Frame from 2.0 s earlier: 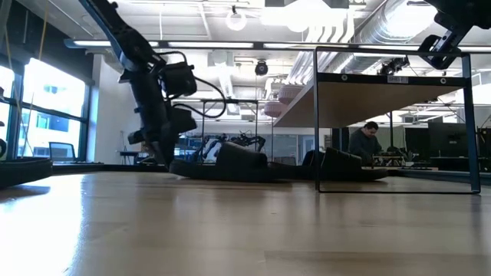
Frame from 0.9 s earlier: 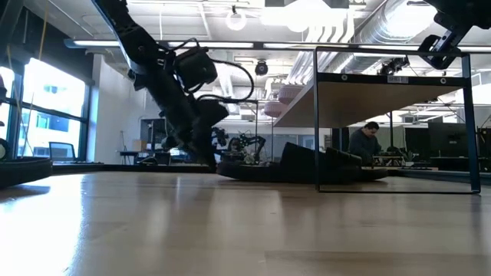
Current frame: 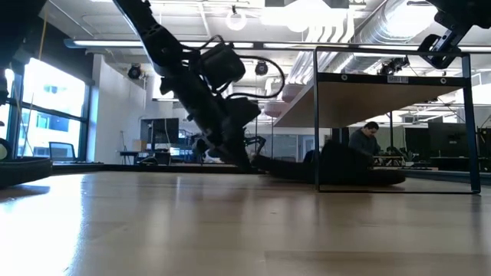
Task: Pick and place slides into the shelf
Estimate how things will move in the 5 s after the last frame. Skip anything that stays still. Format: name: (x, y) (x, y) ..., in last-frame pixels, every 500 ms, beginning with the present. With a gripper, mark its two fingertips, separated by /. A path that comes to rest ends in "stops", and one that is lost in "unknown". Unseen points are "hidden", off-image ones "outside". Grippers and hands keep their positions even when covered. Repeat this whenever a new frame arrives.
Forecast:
black slide sandal: (331, 166) (342, 167) (343, 167) (344, 167) stops
robot's left gripper: (248, 169)/(248, 169) (258, 180)/(258, 180) (260, 181)/(260, 181) (257, 174)/(257, 174) (266, 165)/(266, 165) (260, 172)/(260, 172) (251, 140)/(251, 140) (123, 76)/(123, 76) (10, 103)/(6, 98) outside outside

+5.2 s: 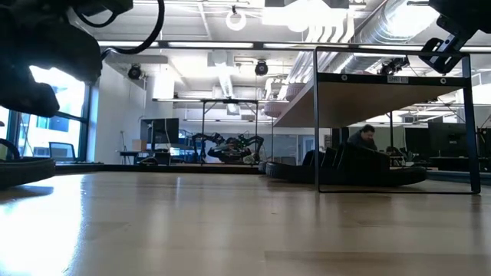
black slide sandal: (16, 171) (16, 171) (15, 171) (60, 146) (115, 115) (166, 97) (197, 132) (231, 160) (250, 162) (270, 165) (278, 165)
robot's left gripper: outside outside outside outside (27, 95)/(26, 95) (183, 66)/(183, 66) (207, 100)/(207, 100) (237, 127)/(237, 127) (253, 134)/(253, 134) (278, 137)/(278, 137) (284, 137)/(286, 134)

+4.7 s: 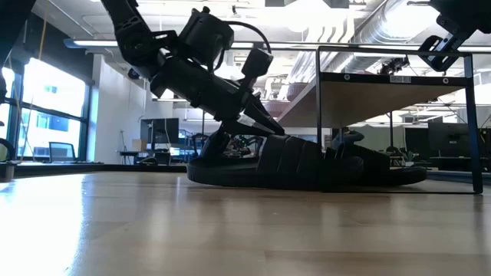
black slide sandal: (278, 166) (278, 165) (278, 165) (279, 169) (279, 169) (279, 169) (279, 169) (301, 169) (311, 169) (317, 169) (324, 169)
robot's left gripper: (284, 137)/(284, 137) (283, 139)/(287, 133) (283, 140)/(291, 123) (279, 146)/(287, 132) (260, 133)/(269, 121) (181, 139)/(185, 137) (185, 170)/(186, 170) (208, 168)/(208, 168) (232, 160)/(232, 160) (227, 166)/(227, 165) (213, 178)/(213, 177)
robot's right gripper: (431, 7)/(431, 7) (431, 7)/(431, 7) (432, 9)/(432, 9) (432, 9)/(432, 9) (432, 9)/(432, 9) (432, 12)/(432, 12) (428, 15)/(428, 15) (428, 15)/(428, 15) (428, 16)/(428, 16) (427, 15)/(427, 15) outside

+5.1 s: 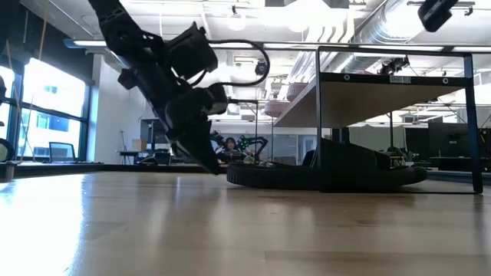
black slide sandal: (324, 169) (329, 169) (354, 168) (369, 168) (377, 169) stops
robot's left gripper: (218, 175)/(218, 174) (230, 168)/(231, 168) (250, 169)/(251, 169) (267, 185)/(267, 185) (271, 186)/(271, 186) (263, 183)/(264, 182) (260, 179)/(260, 179) (246, 115)/(246, 115) (235, 97)/(235, 97) (247, 107)/(247, 107) (253, 112)/(253, 112)
robot's right gripper: outside outside outside outside outside outside outside outside (414, 49)/(414, 49) (432, 71)/(432, 71) (432, 88)/(432, 88)

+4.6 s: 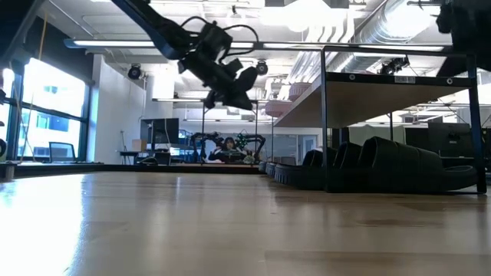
pink slide sandal: (308, 93) (308, 93) (308, 93) (308, 93) (300, 92) (295, 91) stops
robot's left gripper: (250, 107)/(251, 107) (253, 112)/(253, 111) (257, 114)/(257, 114) (258, 114)/(258, 114) (259, 114)/(260, 114) (260, 117)/(261, 117) (263, 117)/(263, 117) (253, 114)/(253, 114) (269, 80)/(269, 80) (279, 97)/(279, 97) (280, 99)/(280, 99)
robot's right gripper: (435, 80)/(435, 80) (431, 88)/(431, 88) (424, 89)/(424, 89) (416, 92)/(416, 92) (402, 99)/(402, 99) (394, 99)/(394, 99) stops

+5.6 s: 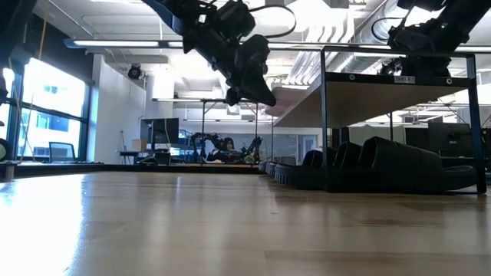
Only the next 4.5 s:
robot's left gripper: (275, 104)/(275, 104) (273, 106)/(273, 106) (252, 118)/(252, 118) (247, 151)/(247, 151) (261, 170)/(261, 170) (272, 168)/(272, 168) (278, 162)/(278, 162) (280, 142)/(280, 142) (265, 25)/(265, 25) outside
robot's right gripper: (392, 98)/(392, 98) (391, 98)/(391, 98) (400, 97)/(400, 97) (413, 85)/(413, 85) (416, 86)/(416, 86) (416, 86)/(416, 86) (416, 86)/(416, 86) (416, 86)/(416, 86) (420, 44)/(420, 44) outside

